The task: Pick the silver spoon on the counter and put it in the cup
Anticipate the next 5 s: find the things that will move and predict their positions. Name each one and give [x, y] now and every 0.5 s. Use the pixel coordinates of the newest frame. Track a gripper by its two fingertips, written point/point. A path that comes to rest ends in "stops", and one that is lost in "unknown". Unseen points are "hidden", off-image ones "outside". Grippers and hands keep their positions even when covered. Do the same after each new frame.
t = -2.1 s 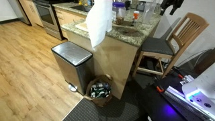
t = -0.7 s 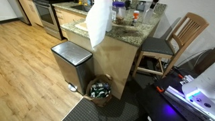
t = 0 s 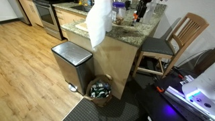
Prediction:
gripper: [137, 14]/[137, 21] [135, 13]/[136, 20] [140, 14]/[138, 21] [142, 0]/[137, 6] outside [143, 6]/[139, 11] [138, 13]/[135, 17] [135, 19]/[132, 23] [133, 26]/[130, 31] [133, 27]/[130, 32] [131, 30]/[128, 34]

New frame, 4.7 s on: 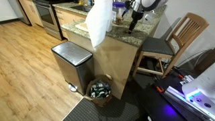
gripper: [132, 28]/[129, 33] [130, 30]/[127, 34] [129, 31]/[128, 32] [128, 32]/[128, 32] [133, 15]/[133, 15] [142, 8]/[140, 7] [133, 21]/[129, 24] [131, 25]/[127, 30] [130, 27]/[125, 31] [130, 29]/[125, 32] [130, 30]/[124, 32]

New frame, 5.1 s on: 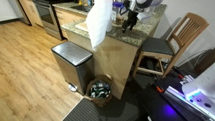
gripper: [130, 30]/[124, 32] [129, 30]/[123, 32] [131, 31]/[124, 33] [130, 30]/[123, 32] [130, 30]/[123, 32] [137, 28]/[129, 32] [139, 29]/[131, 33] [137, 29]/[130, 33] [134, 30]/[126, 33] [132, 30]/[125, 32] [127, 31]/[125, 32]

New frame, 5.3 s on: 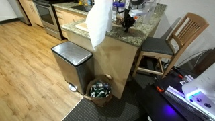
silver spoon: [128, 32] [130, 32] [146, 22] [153, 10] [153, 5] [154, 1] [154, 1] [154, 1] [153, 3] [152, 4] [152, 6]
gripper: [126, 31]/[126, 31] [128, 31]/[128, 31] [144, 17]/[144, 17] [153, 7]/[153, 7] outside outside outside outside outside outside outside

